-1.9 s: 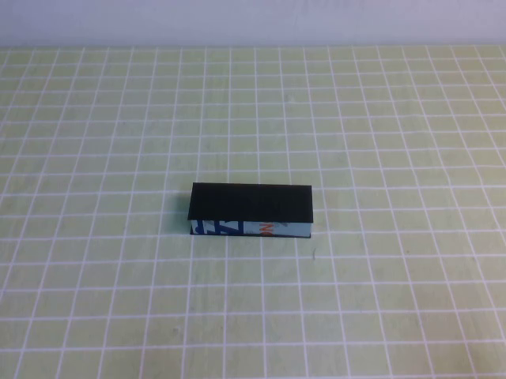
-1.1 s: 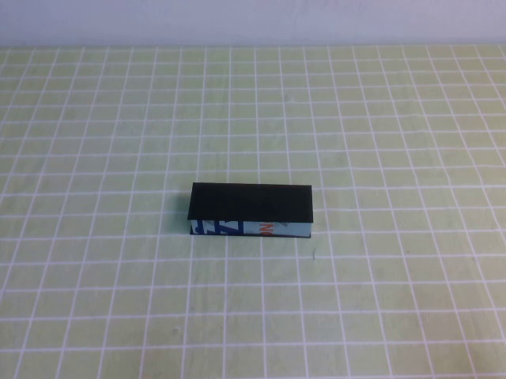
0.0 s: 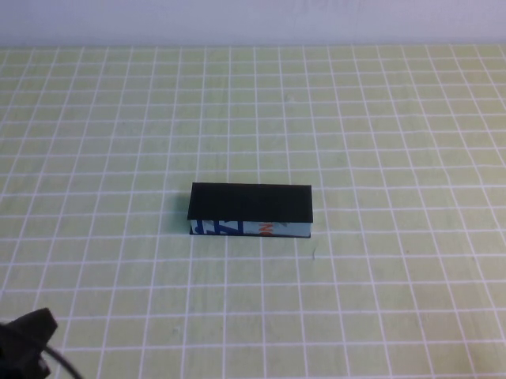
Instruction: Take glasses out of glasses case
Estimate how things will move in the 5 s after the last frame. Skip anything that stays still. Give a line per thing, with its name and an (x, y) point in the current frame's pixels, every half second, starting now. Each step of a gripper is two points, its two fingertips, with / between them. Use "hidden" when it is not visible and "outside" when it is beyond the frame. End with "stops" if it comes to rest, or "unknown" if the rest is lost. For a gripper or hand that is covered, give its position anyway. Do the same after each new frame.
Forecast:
robot's left gripper: (45, 319)/(45, 319) (117, 174)/(117, 174) (230, 146)/(230, 146) (229, 177)/(229, 177) (227, 186)/(227, 186) (226, 188)/(226, 188) (219, 188)/(219, 188) (215, 187)/(215, 187) (216, 186)/(216, 186) (221, 183)/(221, 183) (221, 187)/(221, 187)
robot's right gripper: outside outside outside outside outside outside (414, 216)/(414, 216) (270, 237)/(270, 236) (255, 234)/(259, 207) (255, 233)/(259, 207) (256, 221)/(258, 210)

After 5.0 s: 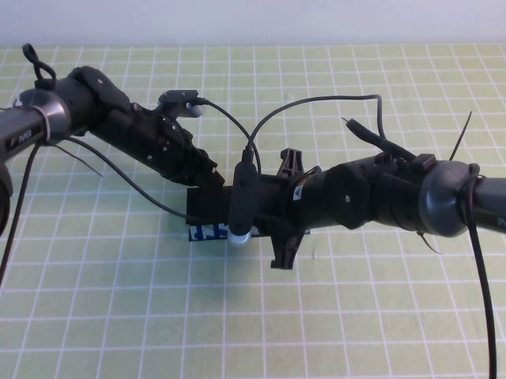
black glasses case with blue printed sides: (249, 211) (249, 211) (249, 211) (249, 212) (249, 215) (250, 212) (253, 198) (254, 212) (256, 200) stops
robot's left gripper: (221, 187)/(221, 187) (219, 174)/(219, 174) (178, 150)/(178, 150) (199, 197)/(199, 197) (202, 202)/(202, 202) (202, 203)/(202, 203) (202, 210)/(202, 210) stops
robot's right gripper: (256, 221)/(258, 210) (254, 194)/(254, 193) (254, 186)/(254, 185) (255, 183)/(255, 183) (235, 179)/(245, 164) (259, 226)/(259, 226) (265, 172)/(265, 172) (264, 182)/(264, 182) (252, 215)/(254, 213) (244, 218)/(250, 201) (247, 215)/(252, 198)

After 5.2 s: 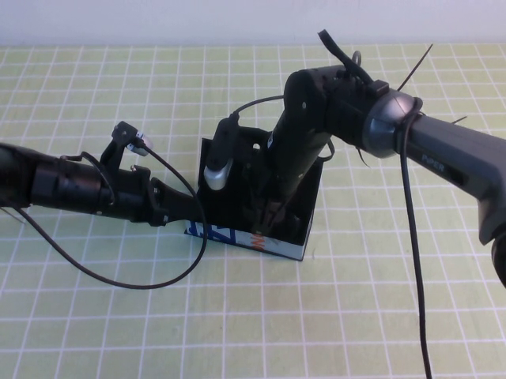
black-framed glasses: (257, 220) (256, 218) (271, 208) (341, 157) (382, 177) (384, 217) (380, 227) stops
robot's left gripper: (202, 212)/(202, 212) (202, 211)/(202, 211) (190, 175)/(190, 175) (181, 154)/(181, 154) (183, 147)/(183, 147) (188, 149)/(188, 149) (184, 128)/(184, 128) (124, 75)/(124, 75) (7, 212)/(7, 212) outside outside
robot's right gripper: (249, 222)/(254, 205) (251, 221)/(255, 210) (256, 203)/(257, 201) (295, 150)/(296, 148) (394, 176)/(396, 176) (375, 218)/(384, 219) (385, 203)/(406, 204) outside outside outside outside

